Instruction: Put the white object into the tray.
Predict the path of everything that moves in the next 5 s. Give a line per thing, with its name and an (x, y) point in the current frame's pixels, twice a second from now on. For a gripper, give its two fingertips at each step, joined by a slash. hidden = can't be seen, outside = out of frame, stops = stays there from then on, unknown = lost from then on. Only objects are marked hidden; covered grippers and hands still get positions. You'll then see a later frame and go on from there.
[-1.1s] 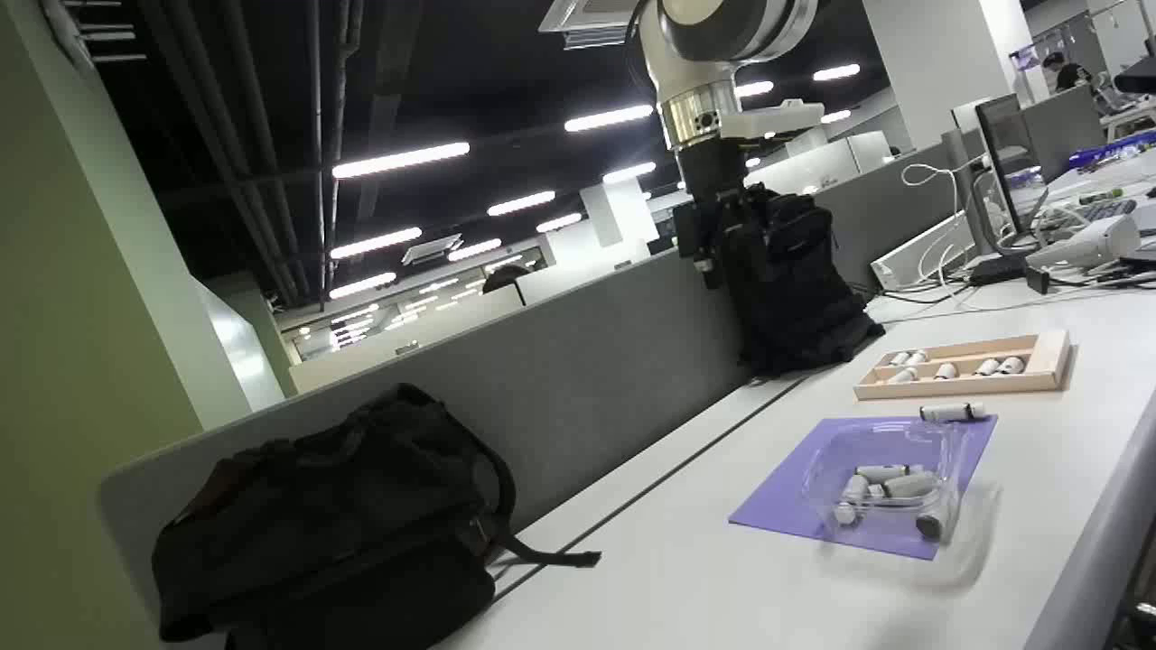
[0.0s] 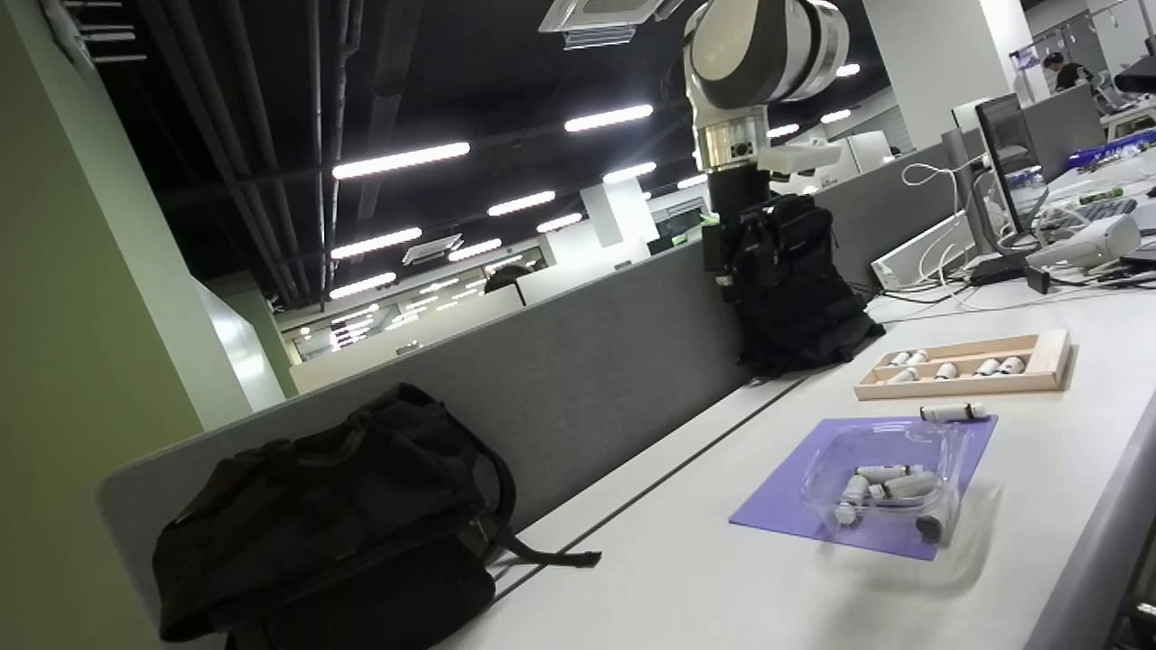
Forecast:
white cylindrical bottle with dark band: (952, 412) (952, 412) (952, 412) (952, 412) (952, 412) (951, 410) (944, 399) (938, 389) (935, 352) (941, 344) (929, 341)
gripper: (765, 284)/(732, 301) (781, 300)/(751, 317) (814, 320)/(786, 340) (904, 355)/(881, 379) (929, 390)/(910, 413) (956, 407)/(938, 428) (952, 403)/(940, 411) (941, 390)/(926, 396) (947, 344)/(929, 346) (951, 340)/(933, 342) (936, 337)/(919, 338)

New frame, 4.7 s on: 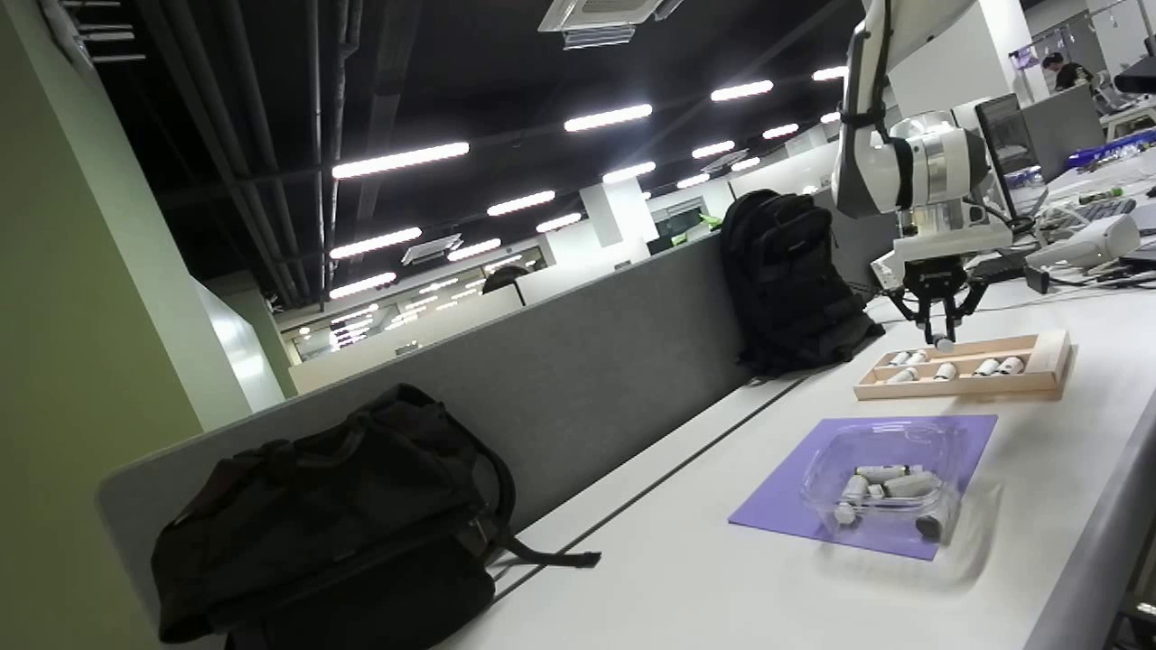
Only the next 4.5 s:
white cylindrical bottle with dark band: (941, 343) (922, 340) (917, 345) (912, 351) (907, 363) (914, 368) (920, 370) stops
gripper: (951, 340)/(932, 342) (929, 336)/(913, 337) (939, 345)/(922, 345) (930, 350)/(914, 348) (920, 362)/(904, 360) (927, 372)/(911, 369) (934, 368)/(918, 365) (939, 370)/(922, 368) (953, 367)/(909, 361) (944, 337)/(889, 333)

